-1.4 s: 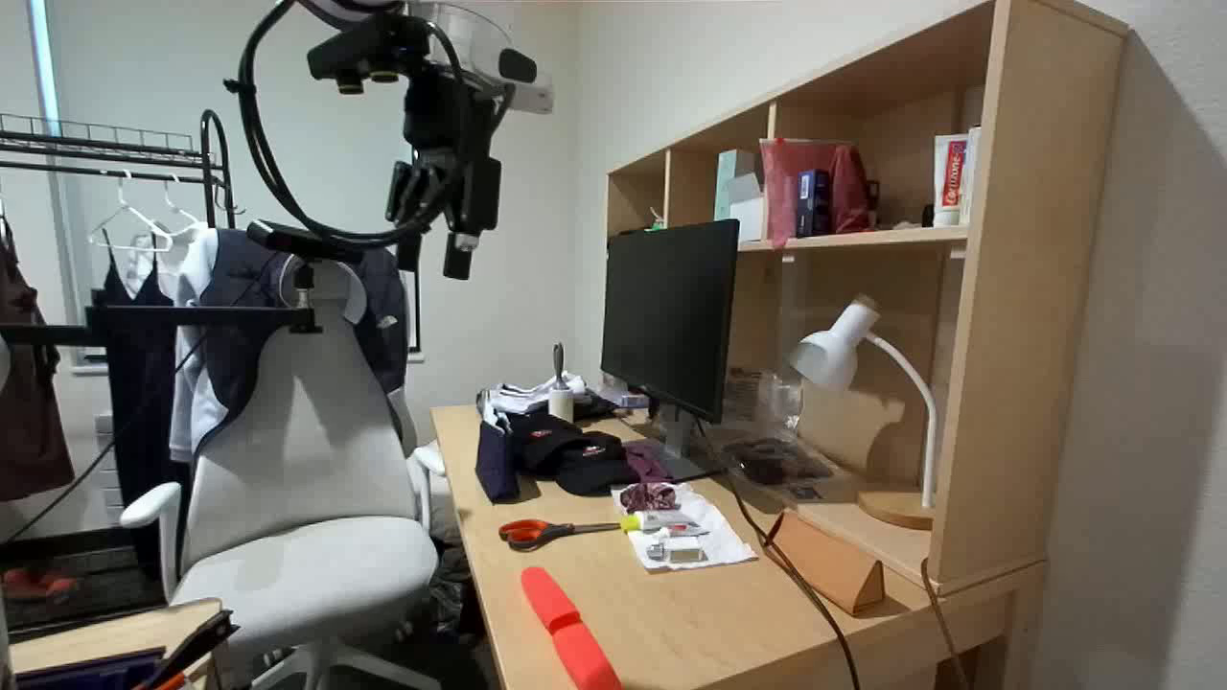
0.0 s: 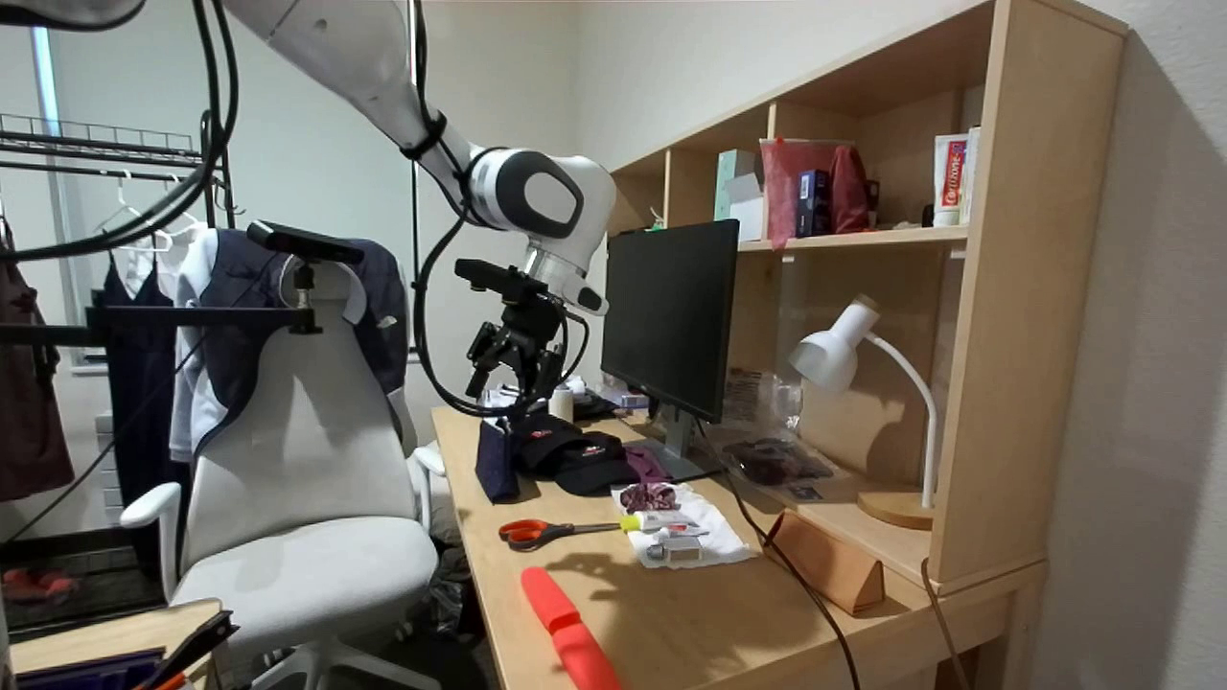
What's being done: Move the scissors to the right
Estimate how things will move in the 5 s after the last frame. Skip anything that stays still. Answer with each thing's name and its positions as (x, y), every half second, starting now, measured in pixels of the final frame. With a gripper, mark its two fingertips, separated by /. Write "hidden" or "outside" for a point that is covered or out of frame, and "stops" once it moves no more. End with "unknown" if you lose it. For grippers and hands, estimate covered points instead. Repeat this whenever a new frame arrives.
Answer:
gripper: (513, 422)/(475, 398) (506, 428)/(479, 408) (504, 463)/(494, 447) (510, 494)/(499, 481) (513, 512)/(503, 491) (508, 522)/(502, 503) (511, 523)/(508, 513) (520, 528)/(518, 522) (530, 536)/(522, 521) (529, 531)/(527, 527) (528, 541)/(523, 531)

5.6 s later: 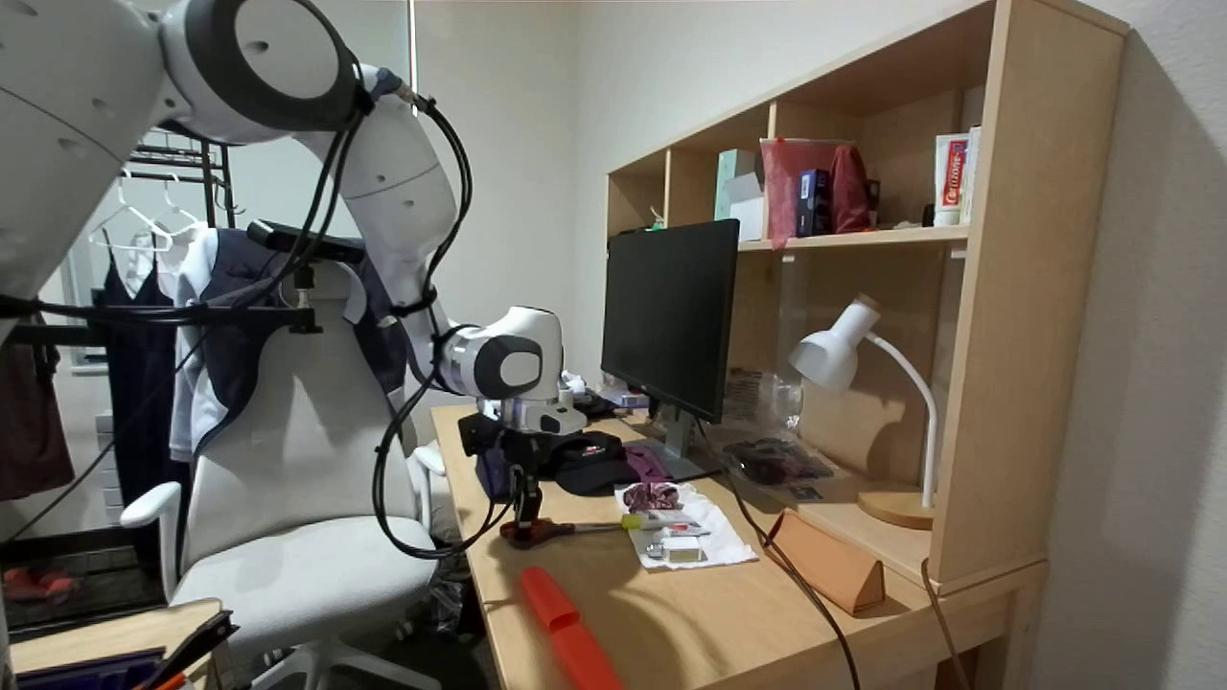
scissors with orange and black handles: (552, 531) (540, 519) (528, 506) (522, 498) (542, 507) (560, 518) (572, 538) (584, 559) (602, 572) (617, 581) (621, 587)
gripper: (523, 540)/(522, 535) (497, 524)/(495, 519) (479, 501)/(477, 496) (484, 506)/(483, 502) (520, 513)/(524, 508) (520, 518)/(526, 514) (536, 536)/(546, 533) (557, 550)/(570, 548) (589, 562)/(602, 560) (605, 569)/(618, 568) (609, 575)/(621, 574)

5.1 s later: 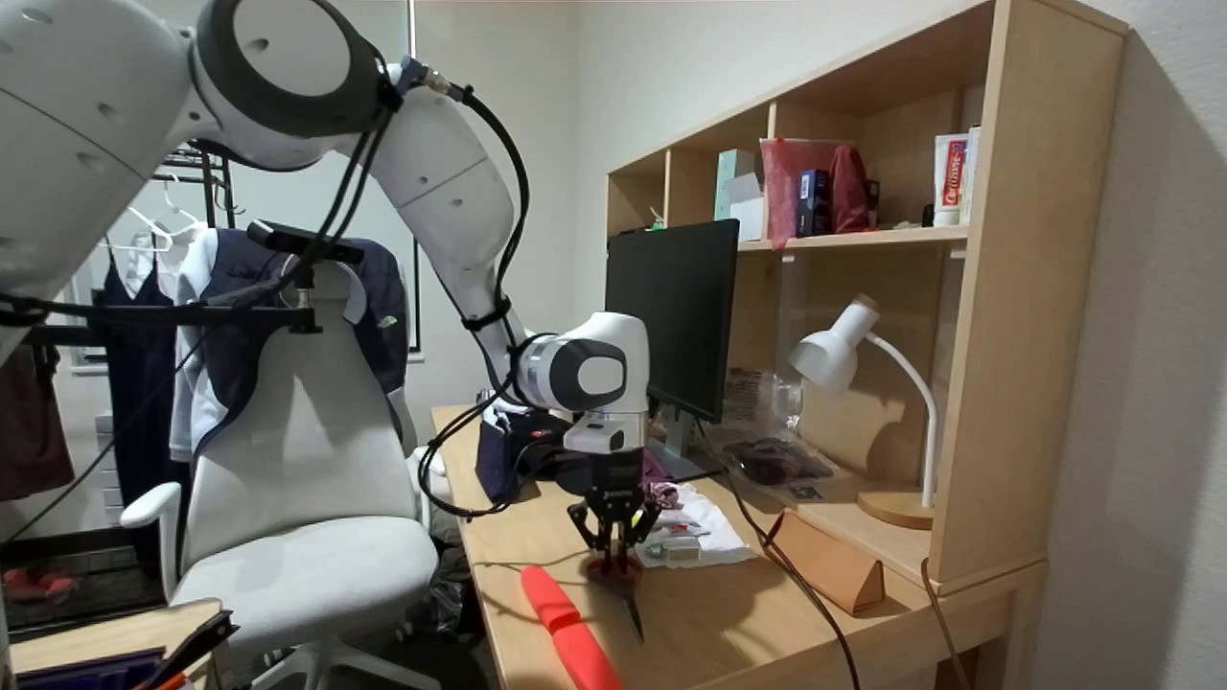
gripper: (608, 575)/(621, 573) (608, 571)/(621, 569) (594, 570)/(633, 566) (583, 568)/(640, 560) (593, 575)/(626, 570) (600, 573)/(620, 570) (587, 574)/(623, 569) (601, 572)/(613, 570) (596, 570)/(608, 568) (595, 561)/(603, 559) (590, 536)/(591, 536)

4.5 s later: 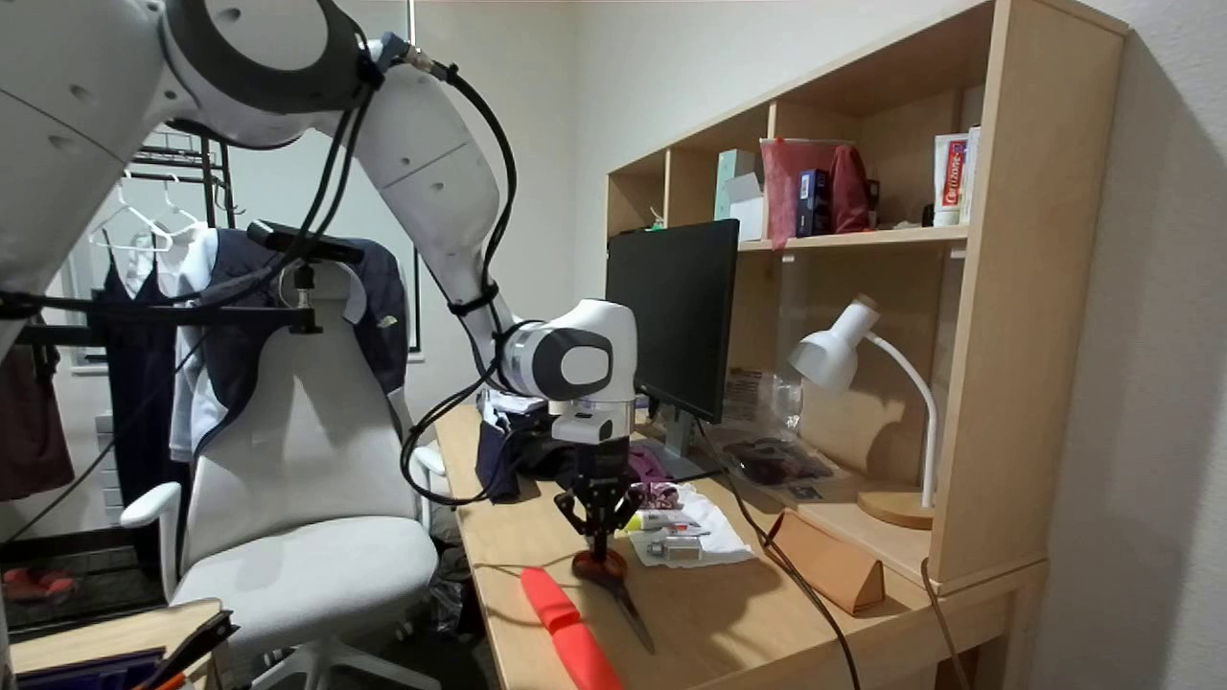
gripper: (595, 560)/(602, 559) (589, 533)/(589, 533) (549, 493)/(550, 492) (515, 481)/(520, 481) (486, 478)/(514, 478) (539, 469)/(549, 462) (548, 471)/(548, 470) (538, 466)/(535, 463) (518, 496)/(515, 487) (509, 503)/(508, 492) (509, 503)/(509, 492)

